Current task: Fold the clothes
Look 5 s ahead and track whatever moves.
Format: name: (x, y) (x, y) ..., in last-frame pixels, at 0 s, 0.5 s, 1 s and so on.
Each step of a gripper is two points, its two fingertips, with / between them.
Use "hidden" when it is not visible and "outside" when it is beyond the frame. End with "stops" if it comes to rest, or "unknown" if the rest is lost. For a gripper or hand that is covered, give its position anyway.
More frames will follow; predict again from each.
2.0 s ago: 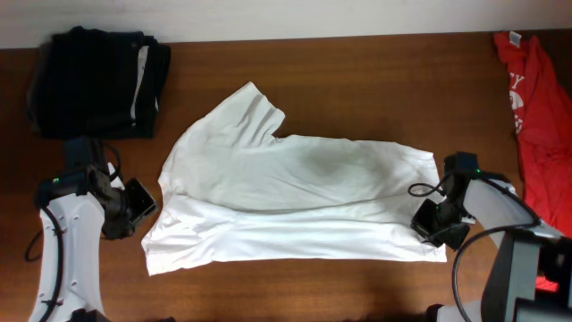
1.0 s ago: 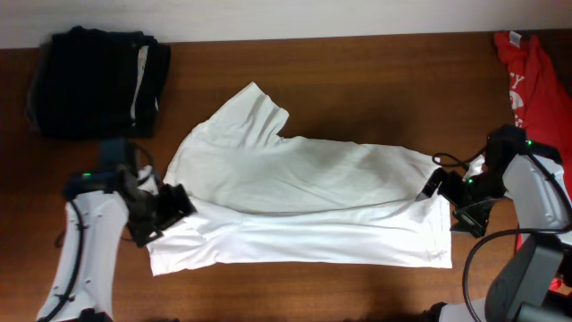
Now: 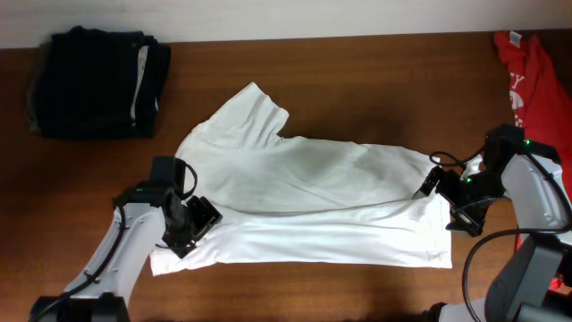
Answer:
robot's left gripper: (197, 245)/(219, 222) (194, 242)/(215, 220) (193, 248)/(214, 226) (199, 240)/(210, 228) (204, 238)/(210, 231) (195, 244)/(207, 231) (195, 243)/(207, 230) (203, 241)/(216, 230) (201, 241)/(211, 231) (204, 237)/(209, 233) (207, 232)/(207, 232)

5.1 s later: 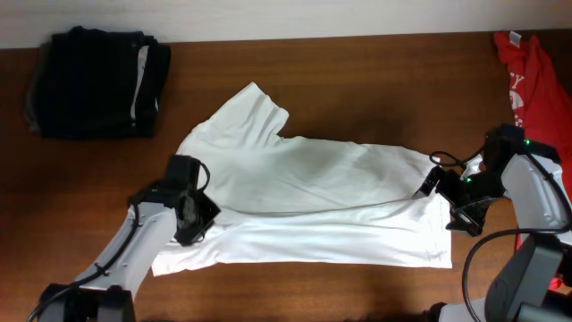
white t-shirt: (285, 198) (285, 198) (285, 198) (284, 198) (284, 198) (283, 198) (279, 198) (276, 198) (266, 199) (240, 205) (240, 205)
robot's left gripper: (208, 224)/(208, 224) (218, 185)/(218, 185) (217, 174)/(235, 158) (202, 188)/(219, 176) (197, 196)/(197, 196) (165, 188)/(165, 188) (157, 174)/(157, 174) (185, 193)/(185, 193) (154, 197)/(154, 197) (118, 209)/(123, 204) (143, 123)/(182, 110)
robot's right gripper: (414, 198)/(446, 227) (414, 198)/(446, 227) (414, 198)/(446, 226) (414, 198)/(446, 226) (414, 198)/(446, 226) (414, 198)/(445, 226) (416, 184)/(447, 211) (415, 188)/(447, 215) (413, 195)/(446, 221) (390, 182)/(424, 200) (369, 138)/(406, 144)

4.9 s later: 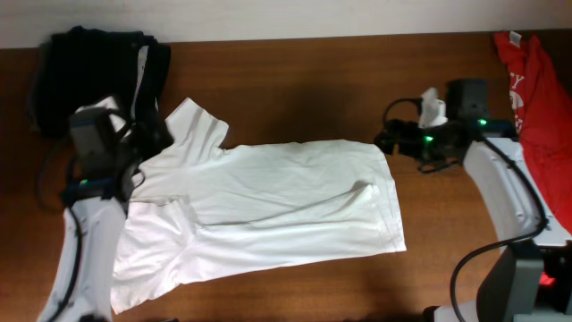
white t-shirt: (240, 205) (240, 205) (240, 205) (240, 205) (240, 205) (240, 205) (240, 205) (240, 205) (251, 202) (259, 211) (265, 224)
robot's left gripper: (130, 137)/(167, 118) (150, 122)/(186, 118) (152, 134)/(179, 131) (170, 134)/(170, 134) (170, 135)/(170, 135) (170, 135)/(170, 135) (170, 135)/(170, 135) (170, 134)/(170, 134) (159, 128)/(159, 128) (159, 159)/(159, 159) (148, 198)/(148, 198)
robot's right gripper: (374, 140)/(409, 149) (369, 144)/(408, 147) (366, 143)/(404, 147) (371, 148)/(390, 149) (372, 142)/(386, 142) (364, 148)/(386, 148) (360, 142)/(390, 143) (370, 148)/(371, 148) (388, 141)/(388, 141) (395, 155)/(395, 155) (408, 166)/(408, 166)

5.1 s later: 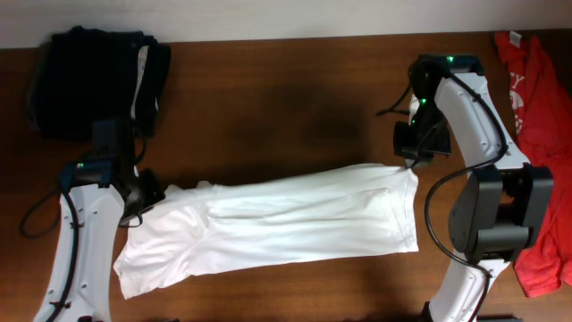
white t-shirt: (265, 225) (264, 231) (260, 236) (256, 239) (256, 240) (256, 240) (256, 240) (250, 240) (241, 240) stops
robot's left gripper: (144, 205)/(144, 205) (139, 223)/(139, 223) (158, 245)/(158, 245) (148, 262)/(153, 258) (144, 272)/(180, 240) (179, 220)/(197, 213) (192, 240)/(192, 240) (171, 247)/(171, 247) (136, 243)/(136, 242) (126, 249)/(158, 211) (131, 247)/(163, 211)
robot's right gripper: (409, 169)/(409, 169) (413, 179)/(414, 179) (414, 199)/(414, 199) (413, 215)/(438, 218) (399, 207)/(444, 215) (376, 203)/(398, 205) (377, 233)/(378, 233) (390, 231)/(390, 231) (415, 194)/(421, 196) (401, 194)/(439, 212) (377, 225)/(393, 232)

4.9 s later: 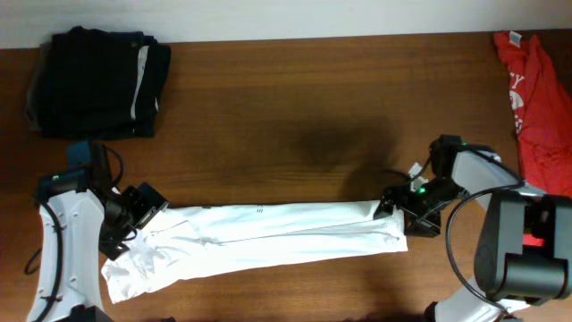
white t-shirt: (240, 241) (253, 237) (265, 233) (254, 236) stops
robot's right gripper: (375, 219)/(402, 233) (408, 215)/(409, 216) (386, 199)/(386, 199) (333, 211)/(333, 211) (290, 228)/(331, 225) (338, 213)/(342, 213) (310, 239)/(313, 239) (301, 250)/(301, 250) (331, 214)/(333, 214) (298, 242)/(301, 242) (331, 206)/(340, 206)

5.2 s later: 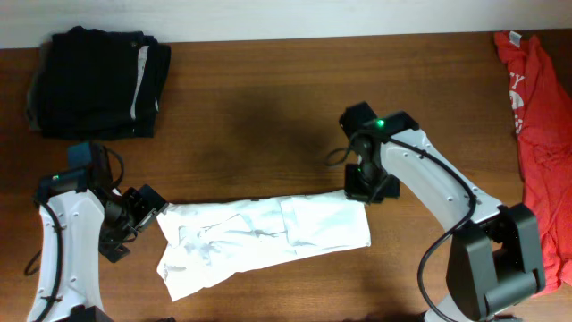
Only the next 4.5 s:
white t-shirt: (252, 236) (252, 236) (252, 236) (252, 236) (252, 236) (256, 235) (259, 234) (227, 220) (241, 223) (270, 231)
robot's left gripper: (132, 250)/(164, 213) (132, 250)/(165, 214) (127, 231)/(159, 200) (150, 242)/(181, 217) (171, 272)/(201, 243) (169, 270)/(198, 239) (193, 248)/(193, 248) (153, 206)/(154, 205) (247, 191)/(248, 191) (286, 218)/(306, 218)
robot's right gripper: (365, 203)/(366, 203) (370, 239)/(371, 239) (388, 173)/(429, 186) (418, 167)/(458, 187) stops

